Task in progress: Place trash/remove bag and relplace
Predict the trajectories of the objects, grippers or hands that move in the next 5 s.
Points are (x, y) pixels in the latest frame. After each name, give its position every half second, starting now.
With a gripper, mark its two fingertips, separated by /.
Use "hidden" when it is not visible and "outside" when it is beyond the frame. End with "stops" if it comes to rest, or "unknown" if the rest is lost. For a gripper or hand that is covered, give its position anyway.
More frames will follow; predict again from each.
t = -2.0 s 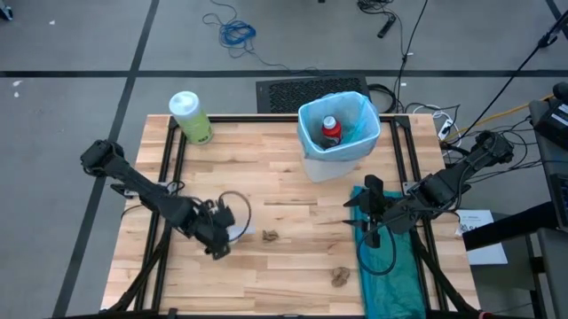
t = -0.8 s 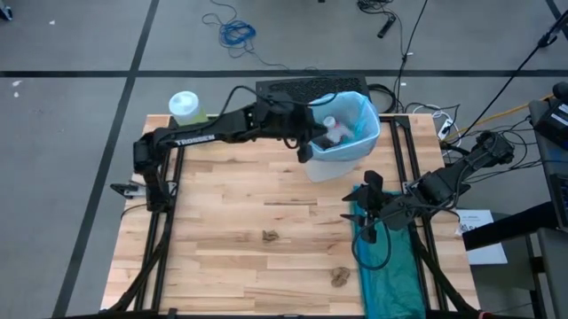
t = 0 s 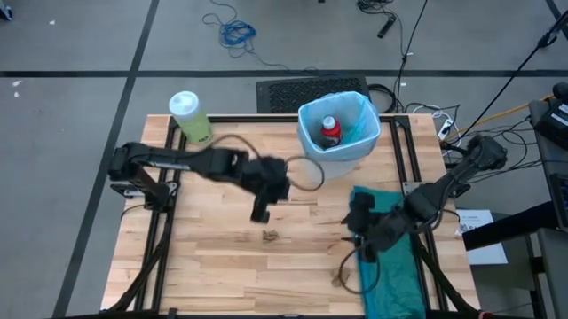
brown crumpled paper ball: (340, 276) (340, 276) (340, 276) (340, 276) (340, 276) hidden (314, 186) hidden hidden hidden hidden
red bottle with white cap: (331, 132) (331, 132) (331, 132) (331, 132) (331, 132) (331, 132) (331, 132) (331, 132) (331, 132) (331, 132) (326, 143)
robot's left gripper: (287, 197)/(287, 197) (277, 203)/(277, 204) (271, 202)/(271, 202) (271, 202)/(271, 202) (271, 204)/(271, 204) (270, 197)/(270, 197) (267, 193)/(267, 193) (264, 204)/(264, 206) (258, 222)/(254, 233) (264, 229)/(261, 240) (271, 228)/(270, 238)
robot's right gripper: (342, 239)/(342, 224) (344, 260)/(344, 246) (340, 276)/(341, 263) (343, 270)/(345, 257) (338, 273)/(340, 267) (317, 253)/(317, 253) (322, 168)/(322, 168) (335, 122)/(335, 122) (324, 126)/(334, 111) (323, 130)/(334, 112) (323, 155)/(331, 136)

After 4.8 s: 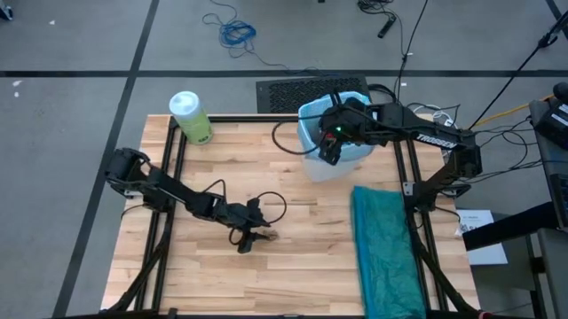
brown crumpled paper ball: hidden hidden hidden hidden (328, 159) (328, 159) (328, 159) (328, 159) (328, 159) (315, 164) (303, 170)
small brown crumpled paper: (270, 236) (277, 231) (290, 213) (310, 172) (327, 139) (330, 140) (327, 164) (329, 166) (329, 166) (314, 174) (302, 179)
white trash bin: (337, 137) (332, 147) (329, 153) (329, 154) (329, 154) (329, 154) (329, 154) (329, 154) (329, 154) (313, 160) (298, 168)
light blue trash bag: (338, 128) (334, 140) (331, 147) (331, 147) (331, 147) (331, 147) (331, 147) (331, 147) (331, 147) (314, 155) (299, 163)
red bottle with white cap: (329, 135) (321, 152) (317, 162) (316, 162) (315, 162) (315, 162) (315, 162) (315, 162) (315, 162) (298, 169) (284, 175)
robot's left gripper: (270, 228)/(269, 238) (274, 232)/(274, 235) (285, 213)/(285, 213) (307, 156)/(307, 156) (328, 138)/(328, 143) (328, 131)/(328, 140) (328, 133)/(328, 146) (302, 121)/(303, 125) (295, 121)/(295, 121) (289, 110)/(289, 110) (279, 119)/(279, 119)
robot's right gripper: (321, 140)/(331, 122) (325, 174)/(331, 154) (329, 179)/(333, 157) (334, 169)/(340, 147) (342, 158)/(350, 136) (350, 143)/(362, 122) (351, 140)/(363, 120) (372, 119)/(386, 109) (377, 122)/(377, 122) (349, 135)/(349, 135) (334, 148)/(334, 148)

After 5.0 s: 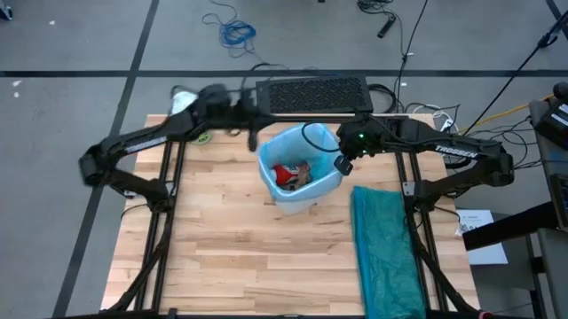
brown crumpled paper ball: (303, 170) (293, 175) (293, 175) (293, 175) (293, 175) (293, 176) (292, 177) (294, 174) (296, 171) stops
small brown crumpled paper: (302, 179) (290, 184) (290, 184) (290, 184) (290, 184) (290, 184) hidden hidden hidden hidden (306, 174)
white trash bin: (298, 168) (287, 174) (287, 174) (287, 174) (287, 174) (287, 174) (286, 176) (289, 174) (292, 171) (295, 166) (297, 160)
light blue trash bag: (299, 163) (288, 168) (288, 168) (288, 168) (288, 168) (288, 169) (285, 170) (288, 167) (290, 164) (291, 160) (292, 156)
robot's left gripper: (279, 119)/(279, 119) (253, 142)/(253, 142) (252, 137)/(252, 137) (252, 137)/(252, 137) (252, 137)/(252, 137) (252, 137)/(252, 137) (242, 124)/(242, 124) (259, 143)/(259, 143) (269, 167)/(269, 167) (271, 177)/(271, 177) (273, 193)/(273, 193)
robot's right gripper: (334, 148)/(334, 148) (322, 157)/(322, 157) (340, 164)/(340, 164) (330, 200)/(330, 199) (320, 194)/(321, 188) (317, 189)/(317, 188) (306, 175)/(306, 175) (305, 161)/(305, 161) (309, 144)/(309, 144) (302, 138)/(302, 138) (302, 139)/(302, 139)

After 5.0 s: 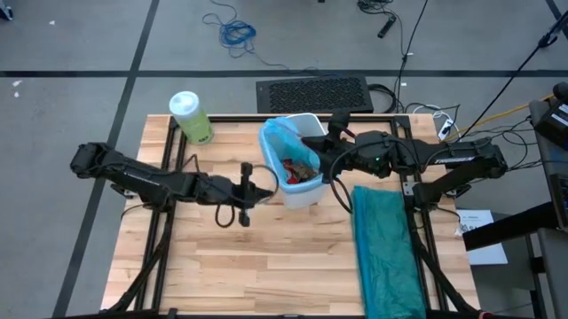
robot's left gripper: (273, 193)/(273, 193) (275, 186)/(275, 186) (276, 184)/(276, 188) (279, 178)/(281, 187) (282, 177)/(283, 178) (271, 179)/(271, 179) (271, 178)/(271, 178) (282, 183)/(282, 189) (284, 168)/(284, 170) (272, 168)/(272, 168) (269, 154)/(269, 154)
robot's right gripper: (302, 139)/(302, 139) (303, 139)/(303, 139) (303, 140)/(303, 140) (303, 140)/(303, 140) (303, 140)/(303, 140) (304, 138)/(304, 138) (301, 145)/(301, 145) (301, 145)/(301, 145) (301, 145)/(301, 145) (301, 146)/(301, 146) (292, 149)/(292, 149)

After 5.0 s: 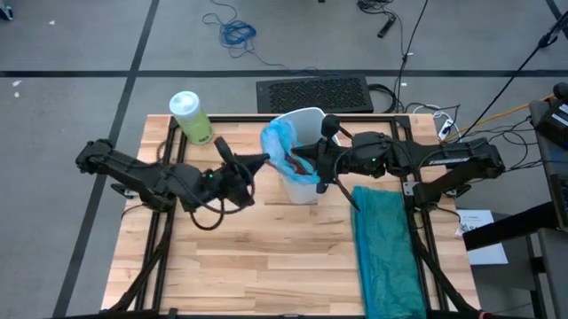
light blue trash bag: (290, 154) (292, 150) (294, 147) (296, 148) (297, 148) (297, 147) (297, 147) (297, 146) (295, 144) (291, 141) (288, 141)
robot's left gripper: (269, 154)/(269, 154) (261, 132)/(261, 132) (264, 111)/(264, 111) (294, 121)/(294, 121) (294, 116)/(294, 118) (294, 108)/(295, 120) (303, 108)/(304, 117) (297, 107)/(297, 107) (285, 98)/(285, 98) (271, 92)/(271, 92) (270, 96)/(270, 96)
robot's right gripper: (292, 149)/(292, 149) (297, 121)/(297, 121) (305, 107)/(305, 107) (295, 114)/(295, 114) (293, 118)/(293, 118) (293, 118)/(293, 118) (293, 119)/(293, 119) (293, 118)/(293, 117) (305, 112)/(310, 97) (308, 132)/(311, 113) (291, 153)/(293, 133)

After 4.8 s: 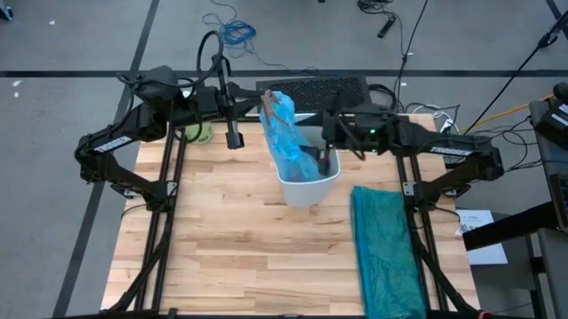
robot's left gripper: (270, 93)/(270, 93) (267, 94)/(267, 94) (267, 93)/(267, 93) (267, 91)/(267, 91) (262, 86)/(262, 86) (250, 78)/(250, 78) (241, 73)/(241, 73) (244, 73)/(244, 74) stops
robot's right gripper: (292, 144)/(295, 125) (305, 159)/(307, 138) (277, 156)/(286, 136) (260, 133)/(274, 118) (269, 125)/(270, 124) (272, 132)/(272, 132) (272, 143)/(273, 142) (272, 160)/(283, 141) (275, 141)/(291, 119) (262, 138)/(269, 114) (254, 149)/(256, 138)

